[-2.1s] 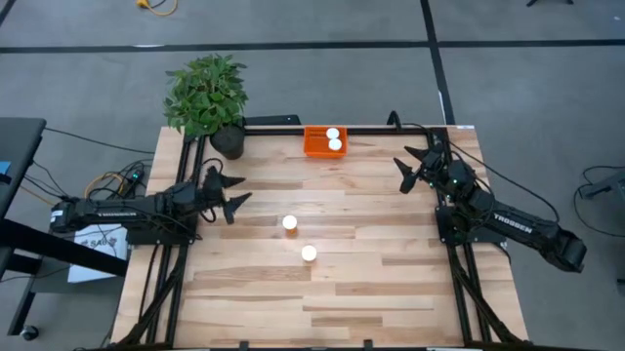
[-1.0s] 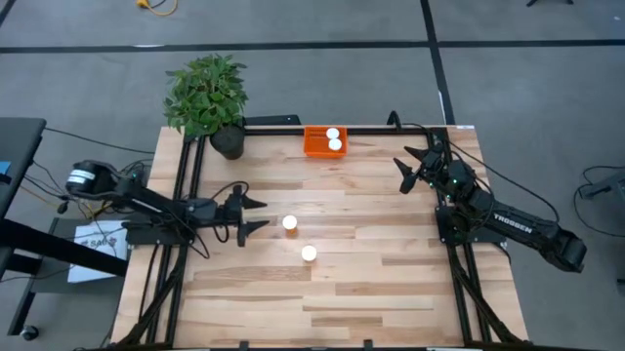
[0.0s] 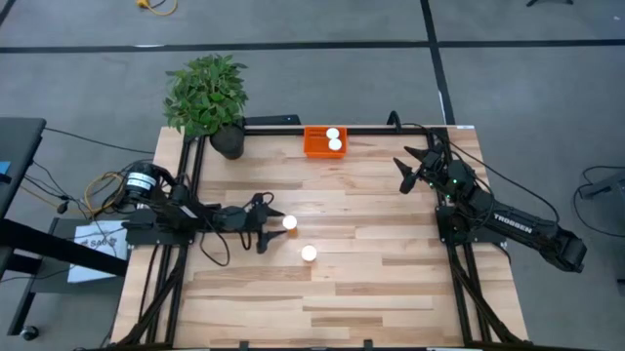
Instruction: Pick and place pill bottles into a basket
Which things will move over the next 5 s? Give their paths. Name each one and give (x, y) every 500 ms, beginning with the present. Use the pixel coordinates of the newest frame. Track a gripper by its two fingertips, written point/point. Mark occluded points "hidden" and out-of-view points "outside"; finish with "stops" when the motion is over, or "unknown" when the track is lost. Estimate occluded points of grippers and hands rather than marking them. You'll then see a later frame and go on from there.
amber pill bottle with white cap: (290, 225) (291, 225) (291, 225) (291, 225) (291, 225) (291, 224) (292, 217) (294, 201) (301, 185) (311, 169) (311, 153)
robot's left gripper: (286, 215)/(288, 231) (294, 217)/(295, 233) (294, 215)/(296, 231) (294, 214)/(297, 230) (294, 216)/(296, 228) (295, 215)/(297, 228) (296, 209)/(298, 221) (297, 193)/(300, 204) (304, 177)/(308, 187) (314, 160)/(319, 171) (314, 144)/(318, 154)

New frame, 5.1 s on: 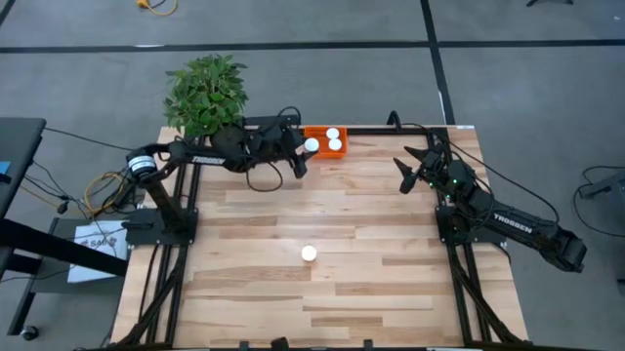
amber pill bottle with white cap: (311, 149) (312, 141) (314, 130) (315, 118) (316, 106) (322, 116) (322, 125) (322, 130) (322, 132) (319, 132) (316, 133)
robot's left gripper: (313, 141)/(317, 151) (314, 133)/(318, 143) (312, 126)/(316, 136) (316, 117)/(320, 127) (317, 98)/(322, 108) (327, 107)/(331, 116) (322, 121)/(326, 130) (323, 126)/(327, 135) (323, 130)/(327, 139) (316, 123)/(322, 132) (315, 126)/(320, 134)

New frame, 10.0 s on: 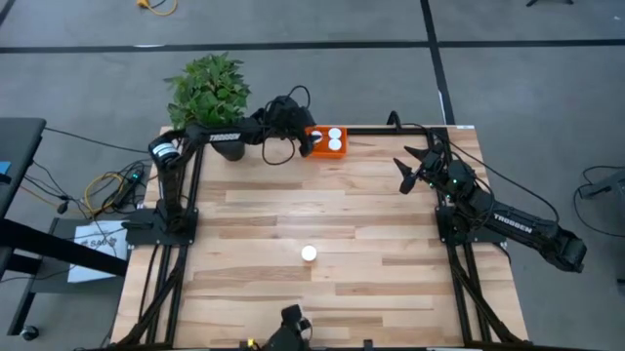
robot's left gripper: (316, 126)/(321, 137) (318, 162)/(320, 174) (308, 192)/(309, 207) (293, 224)/(292, 238) (301, 240)/(298, 254) (303, 244)/(300, 257) (307, 244)/(303, 258) (310, 245)/(306, 259) (310, 248)/(305, 261) stops

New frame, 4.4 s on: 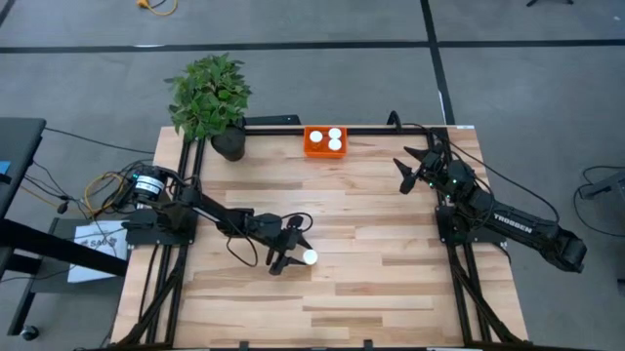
amber pill bottle with white cap: (310, 257) (310, 257) (310, 257) (310, 257) (310, 255) (313, 243) (316, 214) (314, 179) (312, 150) (311, 145) (316, 143)
robot's left gripper: (313, 249)/(308, 263) (313, 249)/(308, 263) (313, 249)/(308, 263) (313, 250)/(308, 262) (313, 249)/(309, 261) (316, 239)/(313, 251) (317, 201)/(318, 213) (317, 162)/(321, 173) (309, 143)/(315, 153) (306, 137)/(311, 146) (317, 137)/(321, 146)

